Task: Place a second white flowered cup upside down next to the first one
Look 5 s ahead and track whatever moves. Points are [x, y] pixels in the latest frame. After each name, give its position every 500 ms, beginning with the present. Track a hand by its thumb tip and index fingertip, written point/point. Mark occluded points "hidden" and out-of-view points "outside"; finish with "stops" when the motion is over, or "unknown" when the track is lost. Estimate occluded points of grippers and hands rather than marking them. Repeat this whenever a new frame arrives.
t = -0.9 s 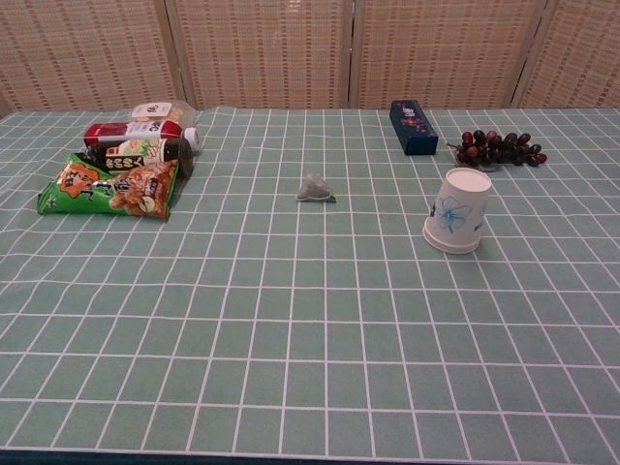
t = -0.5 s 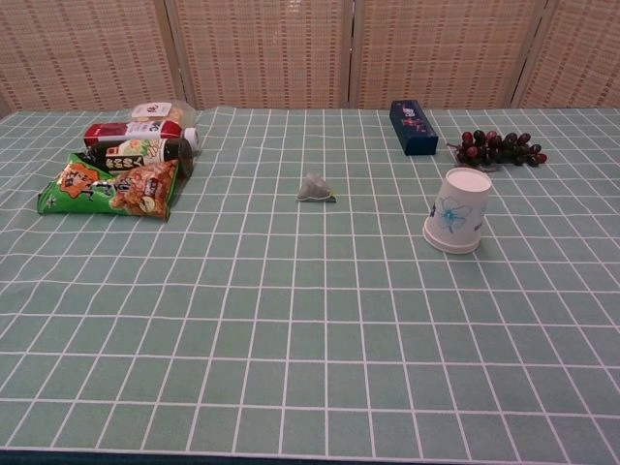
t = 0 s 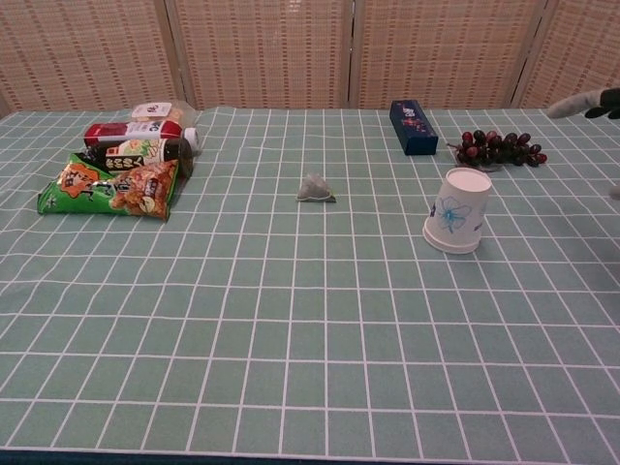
white cup with blue flower: [457, 211] [457, 211] [457, 211] [457, 211] [457, 211] [455, 204] [462, 187] [473, 178] [498, 137] [554, 140] [557, 188]
white cup with green flower: [457, 215] [457, 215] [457, 215] [457, 215] [457, 215] [454, 208] [460, 193] [459, 211] stops
five-fingered robot hand: [611, 193]/[548, 113] [518, 181]/[465, 114] [495, 198]/[448, 143] [483, 204]/[440, 158] [475, 202]/[443, 173] [471, 195]/[444, 168] [478, 177]/[451, 148] [489, 170]/[460, 142] [519, 129]/[488, 97] [577, 132]/[544, 100] [577, 180]/[546, 152]

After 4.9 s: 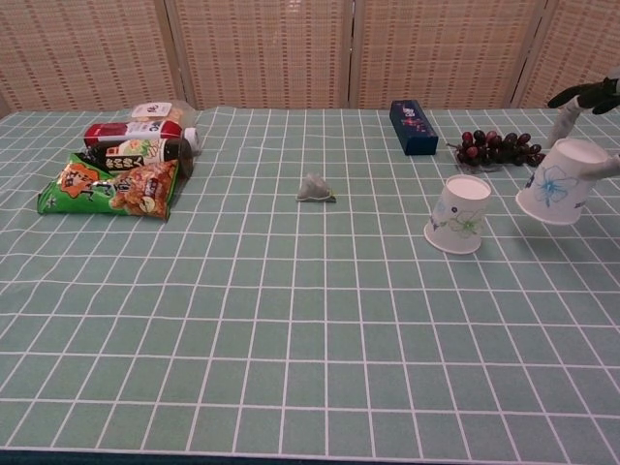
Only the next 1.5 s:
white cup with blue flower: [561, 182] [540, 210] [535, 214] [535, 213]
five-fingered robot hand: [582, 174]/[550, 145] [556, 203]/[528, 177] [557, 203]/[513, 147] [608, 176]/[590, 100]

